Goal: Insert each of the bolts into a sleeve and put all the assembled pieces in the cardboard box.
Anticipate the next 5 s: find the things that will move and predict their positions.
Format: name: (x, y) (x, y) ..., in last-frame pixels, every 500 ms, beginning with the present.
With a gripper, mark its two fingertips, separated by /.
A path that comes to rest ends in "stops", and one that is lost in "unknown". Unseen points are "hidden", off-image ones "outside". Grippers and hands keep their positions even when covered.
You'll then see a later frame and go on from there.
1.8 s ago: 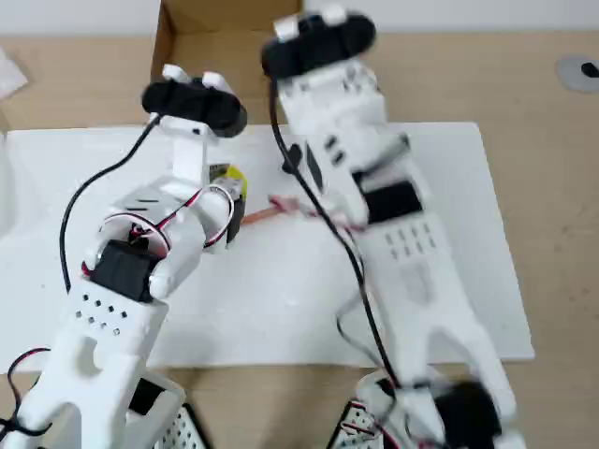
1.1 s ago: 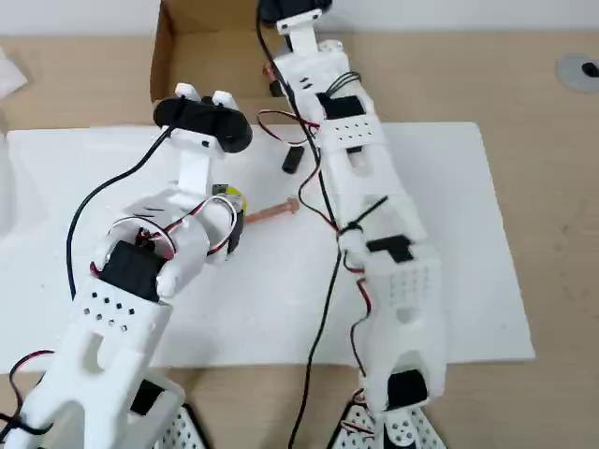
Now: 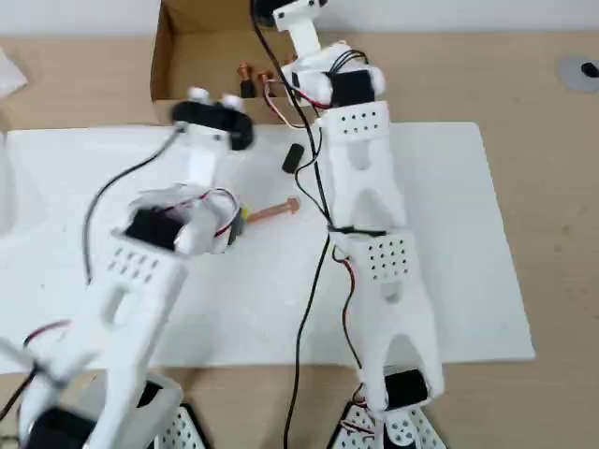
copper bolt: (270, 212) (270, 212) hidden hidden (272, 213) (248, 210) (217, 205) (186, 200) (180, 199) (180, 199) (156, 178)
copper bolt with black sleeve: (247, 86) (257, 86) (266, 86) stops
copper bolt with black sleeve: (269, 92) (271, 90) (278, 89) (281, 89) (281, 89) hidden hidden hidden hidden hidden hidden
left gripper: (225, 203)/(241, 209) (251, 195)/(268, 208) (269, 192)/(284, 208) (275, 193)/(290, 206) (275, 203)/(283, 214) (247, 204)/(256, 212) (213, 202)/(225, 208) (179, 200)/(194, 203) (172, 199)/(188, 202) (172, 199)/(188, 202) (148, 178)/(165, 179)
right gripper: (289, 76)/(316, 68) (332, 71)/(360, 67) (435, 56)/(465, 58) (456, 52)/(486, 56) (442, 55)/(471, 58) (397, 83)/(425, 84) (345, 116)/(373, 116) (293, 149)/(320, 148) (284, 156)/(307, 156) (285, 157)/(304, 157) (283, 119)/(300, 118)

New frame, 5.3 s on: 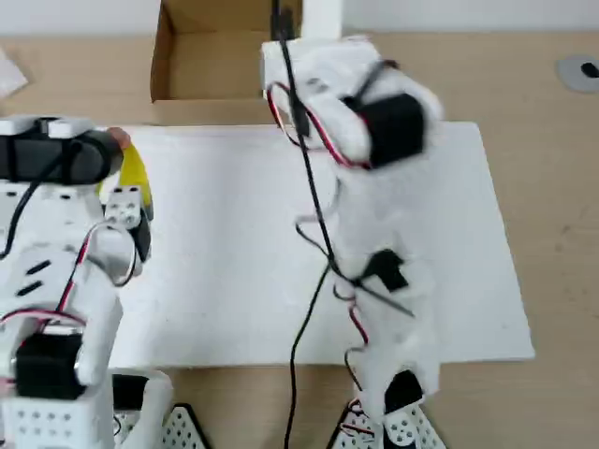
copper bolt: (120, 147) (127, 145) (171, 151) hidden hidden (265, 114) (287, 103) (310, 94) (311, 92) (304, 92) (303, 100)
black sleeve: hidden (303, 61) (357, 147) (351, 170) (345, 193) (339, 187) (325, 177) (318, 177) stops
left gripper: (112, 147)/(129, 144) (122, 144)/(138, 142) (166, 149)/(182, 150) (203, 137)/(218, 139) (241, 125)/(255, 128) (258, 115)/(272, 118) (283, 101)/(297, 103) (306, 91)/(321, 94) (306, 89)/(323, 93) (299, 88)/(317, 93) (297, 97)/(317, 100)
right gripper: (280, 61)/(298, 58) (295, 67)/(314, 63) (348, 153)/(367, 149) (342, 178)/(361, 173) (336, 202)/(355, 197) (330, 196)/(349, 190) (315, 186)/(337, 178) (308, 185)/(329, 177) stops

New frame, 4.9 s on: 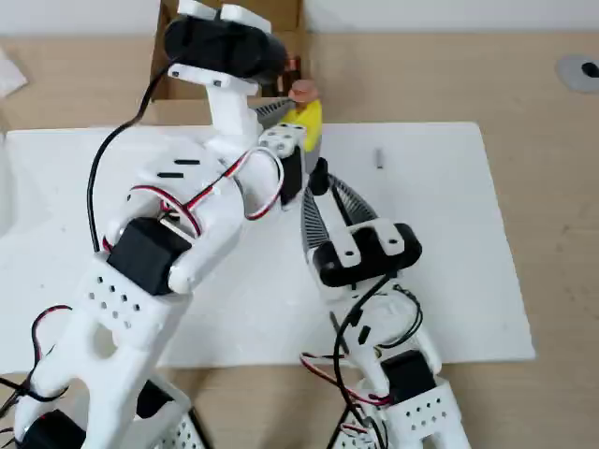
copper bolt: (302, 101) (304, 95) (308, 99) (310, 105) (312, 110) (314, 116) (309, 116) (304, 117) (305, 124) (307, 127) (316, 138)
left gripper: (297, 98)/(316, 102) (299, 92)/(318, 94) (301, 97)/(321, 99) (304, 102)/(324, 105) (306, 107)/(327, 110) (308, 112)/(329, 116) (302, 112)/(324, 115) (297, 113)/(319, 117) (296, 120)/(318, 125) (297, 124)/(319, 128) (302, 127)/(324, 131)

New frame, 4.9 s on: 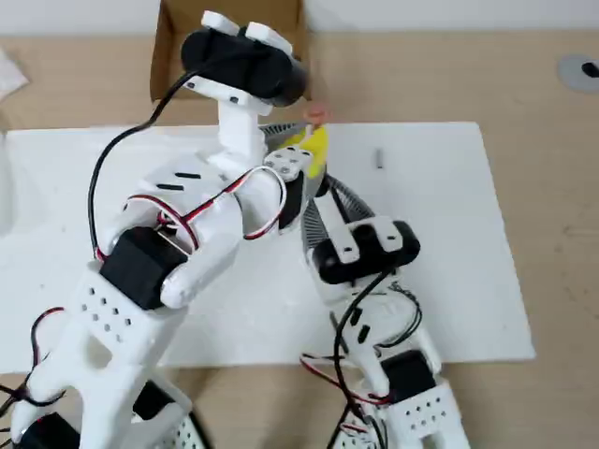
copper bolt: (315, 126) (318, 184) (317, 139) hidden (251, 28) hidden hidden (240, 99) stops
black sleeve: (319, 178) (318, 180) (317, 141) hidden hidden hidden hidden (239, 98) stops
left gripper: (303, 124)/(324, 127) (299, 138)/(324, 146) (190, 137)/(214, 140) (150, 164)/(170, 166) (146, 189)/(160, 190) (153, 204)/(166, 206) (154, 204)/(167, 206) (154, 208)/(167, 210) (151, 221)/(163, 222) (106, 242)/(119, 241) (95, 256)/(107, 255)
right gripper: (309, 185)/(330, 177) (308, 186)/(329, 178) (307, 147)/(329, 139) (263, 68)/(281, 61) (250, 51)/(266, 46) (256, 68)/(272, 64) (261, 83)/(286, 73) (260, 65)/(299, 39) (304, 58)/(339, 43) (354, 126)/(383, 120) (353, 218)/(371, 213)

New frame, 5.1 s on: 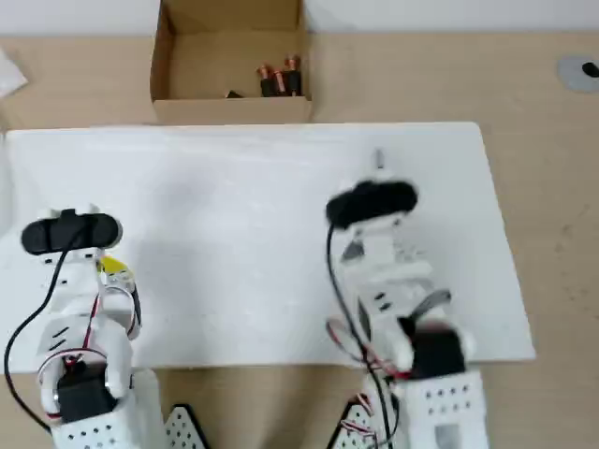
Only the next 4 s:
left gripper: (95, 258)/(107, 257) (109, 279)/(121, 278) (110, 283)/(124, 282) stops
right gripper: (350, 237)/(366, 232) (346, 270)/(361, 266) stops

